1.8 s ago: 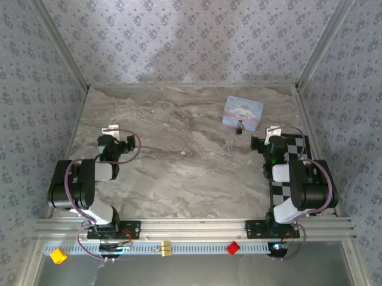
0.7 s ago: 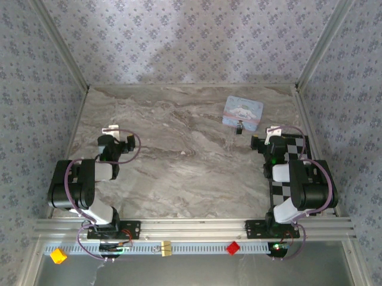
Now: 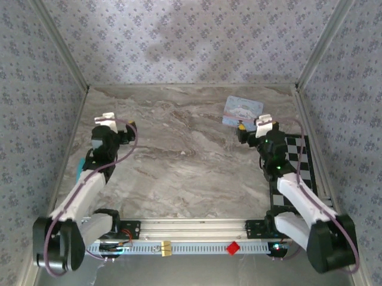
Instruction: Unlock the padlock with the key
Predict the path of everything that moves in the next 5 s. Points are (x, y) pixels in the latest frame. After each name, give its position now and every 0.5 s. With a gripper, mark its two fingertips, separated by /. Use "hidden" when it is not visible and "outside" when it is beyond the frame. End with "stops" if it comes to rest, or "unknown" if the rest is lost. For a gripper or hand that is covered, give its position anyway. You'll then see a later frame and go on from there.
robot's left gripper: (107, 125)/(130, 122) (94, 151)/(112, 141) (127, 176)/(141, 165) (146, 192)/(162, 185) (144, 187)/(160, 180) (142, 187)/(158, 181) (142, 187)/(158, 181) (142, 187)/(158, 181) (142, 188)/(158, 181) (142, 188)/(158, 181) (147, 180)/(163, 175)
robot's right gripper: (243, 125)/(265, 121) (253, 128)/(273, 131) (233, 154)/(251, 159) (203, 191)/(222, 192) (183, 205)/(197, 204) (182, 207)/(192, 206) (183, 204)/(191, 204) (186, 204)/(190, 204) (187, 203)/(191, 203) (188, 199)/(189, 199) (194, 182)/(195, 182)

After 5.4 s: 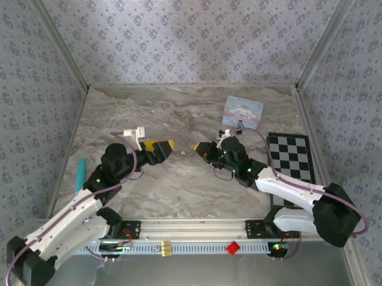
small silver key: (192, 148) (187, 146) (183, 148) (182, 149) (181, 149) (181, 149) (180, 148) (178, 145) (182, 147) (186, 148) (189, 150)
robot's left gripper: (160, 142)/(173, 142) (171, 141)/(180, 142) (174, 144)/(181, 145) (175, 145)/(180, 146) (176, 146)/(180, 146) (177, 146)/(180, 146) (178, 146)/(179, 146) (174, 141)/(174, 141) (180, 141)/(180, 141) (184, 144)/(184, 144) (188, 146)/(188, 146)
robot's right gripper: (196, 147)/(196, 147) (190, 145)/(190, 145) (185, 148)/(185, 148) (184, 148)/(184, 148) (184, 149)/(184, 149) (183, 149)/(183, 149) (183, 150)/(183, 150) (187, 144)/(194, 145) (186, 151)/(191, 146) (188, 153)/(190, 148) (188, 152)/(189, 149)

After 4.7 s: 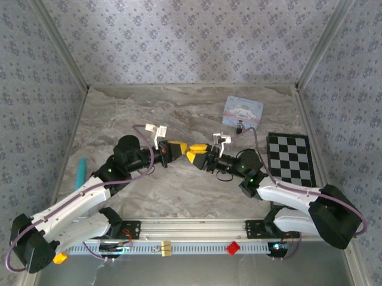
light blue tin box: (242, 113) (242, 113) (242, 113) (242, 113) (242, 113) (242, 113) (242, 113) (244, 112) (245, 112) (238, 114) (210, 121)
small silver key: (188, 149) (189, 150) (191, 151) (192, 152) (219, 151) (242, 151) (252, 155) (253, 158) (251, 159) (248, 159) (240, 157)
robot's left gripper: (186, 145)/(186, 145) (189, 145)/(189, 145) (189, 146)/(189, 146) (179, 142)/(186, 146) (173, 118)/(188, 116) (215, 125)/(228, 126) (234, 129)/(243, 131) (235, 127)/(244, 128) (236, 126)/(242, 126) (237, 128)/(239, 128) (210, 134)/(212, 134)
robot's right gripper: (188, 153)/(189, 149) (189, 151)/(189, 149) (190, 150)/(190, 150) (194, 150)/(194, 150) (220, 138)/(220, 138) (247, 152)/(247, 152) (255, 152)/(255, 152) (255, 156)/(255, 156) (254, 157)/(254, 157) (252, 157)/(252, 157) (244, 160)/(244, 160)

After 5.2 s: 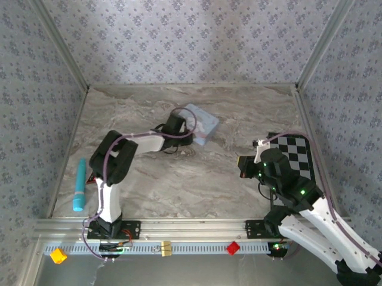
light blue tin box: (198, 125) (169, 144) (171, 152) (174, 151) (177, 148) (176, 147) (175, 146) (174, 146) (173, 146) stops
black padlock: hidden hidden hidden hidden (185, 166) (185, 165) (184, 165) (182, 165) (181, 165) (179, 165) (176, 166)
small silver key: (236, 157) (225, 151) (217, 153) (211, 166) (193, 178) (190, 177) (189, 174) (187, 172) (185, 170) (184, 172) (183, 173)
robot's left gripper: (189, 139)/(191, 139) (162, 161)/(164, 160) (176, 172)/(179, 171) (182, 171)/(184, 170) (187, 167)/(188, 166) (187, 166)/(188, 165) (185, 166)/(186, 164) (184, 165)/(185, 163) (183, 165)/(184, 163) (181, 165)/(182, 164) (179, 166)/(180, 164)
robot's right gripper: (239, 158)/(239, 158) (227, 154)/(227, 154) (220, 154)/(220, 154) (212, 168)/(212, 168) (196, 181)/(196, 181) (193, 179)/(193, 179) (192, 175)/(192, 175) (191, 173)/(191, 173) (188, 170)/(188, 170) (187, 173)/(187, 173) (186, 175)/(186, 175)

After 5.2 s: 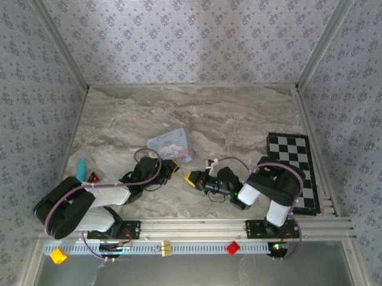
light blue tin box: (171, 147) (170, 148) (171, 148) (172, 148) (173, 147) (173, 146) (174, 144) (177, 143) (179, 142) (180, 141) (182, 142)
black padlock: (175, 166) (174, 166) (175, 166) (175, 166) (175, 164) (176, 162) (177, 160) (180, 158) (182, 156) (184, 156) (186, 157)
small silver key: (183, 174) (180, 173) (180, 172) (180, 171) (180, 170) (181, 168) (182, 166) (183, 163) (186, 161) (187, 161) (189, 163)
robot's left gripper: (176, 166)/(177, 164) (175, 165)/(176, 163) (176, 165)/(177, 163) (177, 165)/(177, 163) (177, 164)/(178, 162) (178, 162)/(179, 160) (179, 160)/(179, 158) (181, 158)/(181, 156) (183, 153)/(184, 152) (186, 152)/(186, 150) (187, 158)/(188, 156)
robot's right gripper: (186, 176)/(186, 176) (183, 174)/(183, 174) (182, 174)/(182, 174) (183, 173)/(183, 173) (183, 173)/(183, 173) (184, 170)/(184, 170) (184, 167)/(184, 168) (186, 165)/(186, 165) (189, 161)/(189, 161) (190, 159)/(190, 159) (192, 165)/(192, 165)

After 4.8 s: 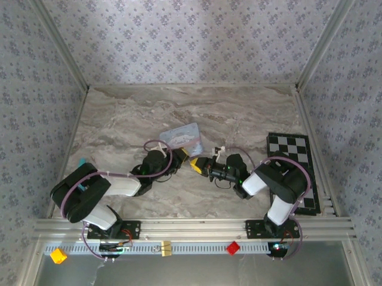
black padlock: (186, 155) (187, 160) (190, 163) (190, 163) (191, 161) (192, 159) (189, 157) (188, 157) hidden hidden hidden
small silver key: (189, 161) (190, 166) (191, 167) (191, 167) (193, 167) (195, 167) (198, 170) (198, 170) (197, 169) (196, 169) (194, 170)
robot's left gripper: (187, 155)/(188, 153) (189, 160)/(190, 159) (193, 165)/(195, 162) (192, 165)/(195, 161) (192, 160)/(194, 157) (190, 160)/(193, 157) (186, 160)/(191, 156) (180, 163)/(188, 161) (183, 159)/(191, 158) (187, 157)/(190, 156) (186, 160)/(188, 159)
robot's right gripper: (192, 162)/(192, 162) (192, 168)/(192, 168) (192, 169)/(192, 169) (192, 169)/(192, 169) (192, 169)/(192, 169) (196, 170)/(196, 170) (200, 171)/(200, 172) (199, 171)/(199, 171) (199, 170)/(199, 170) (199, 170)/(199, 170) (195, 171)/(195, 171)

